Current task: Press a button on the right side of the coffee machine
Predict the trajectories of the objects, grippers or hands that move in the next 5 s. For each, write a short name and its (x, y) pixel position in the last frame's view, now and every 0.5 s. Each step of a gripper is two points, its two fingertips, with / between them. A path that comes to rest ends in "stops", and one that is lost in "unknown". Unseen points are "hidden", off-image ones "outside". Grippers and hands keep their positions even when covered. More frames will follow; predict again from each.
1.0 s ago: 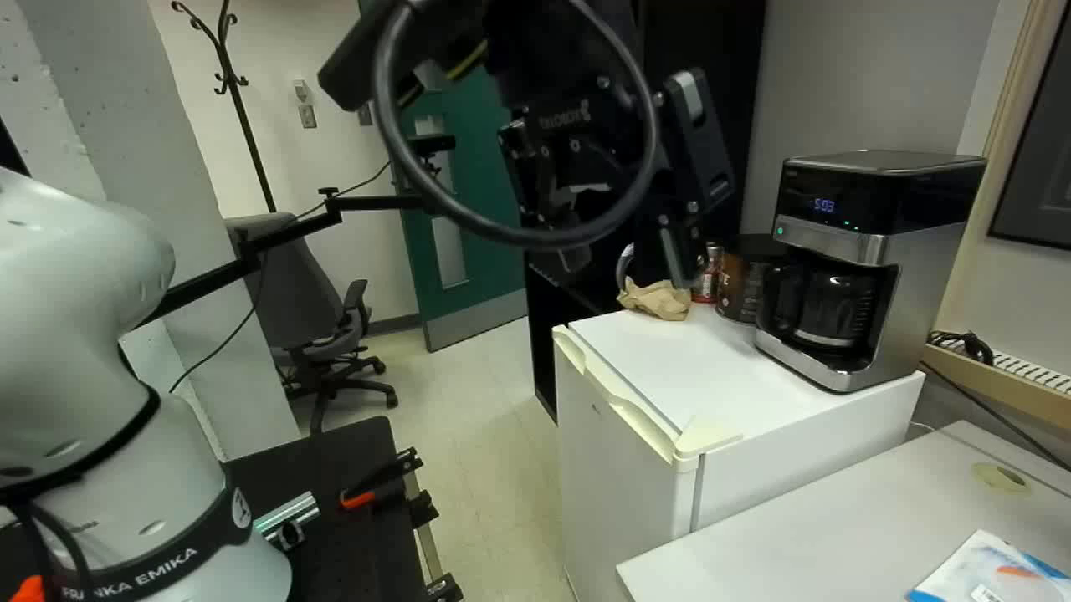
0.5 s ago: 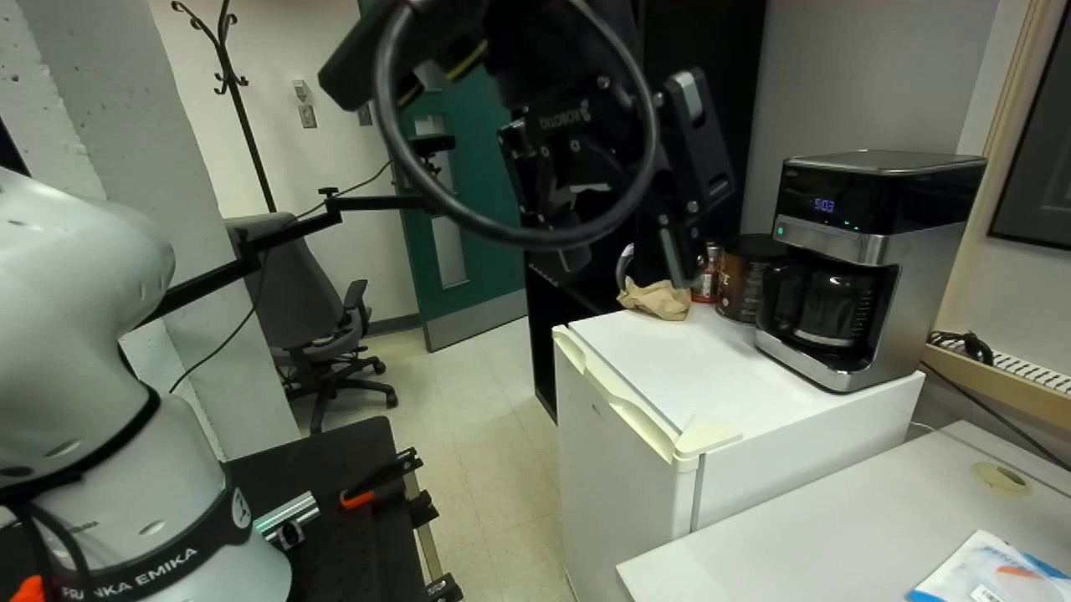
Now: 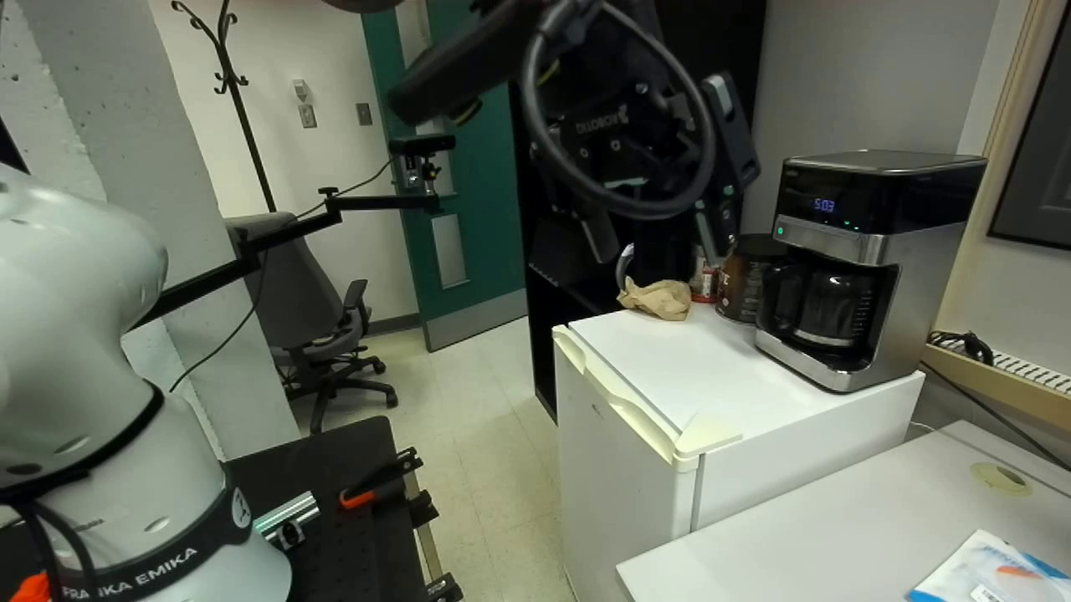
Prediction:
gripper: (722, 263)/(617, 261) (768, 233)/(688, 247) (784, 243)/(765, 249) (797, 248)/(796, 249) (803, 240)/(802, 240) (828, 242)/(827, 243) (841, 244)/(840, 244) stops

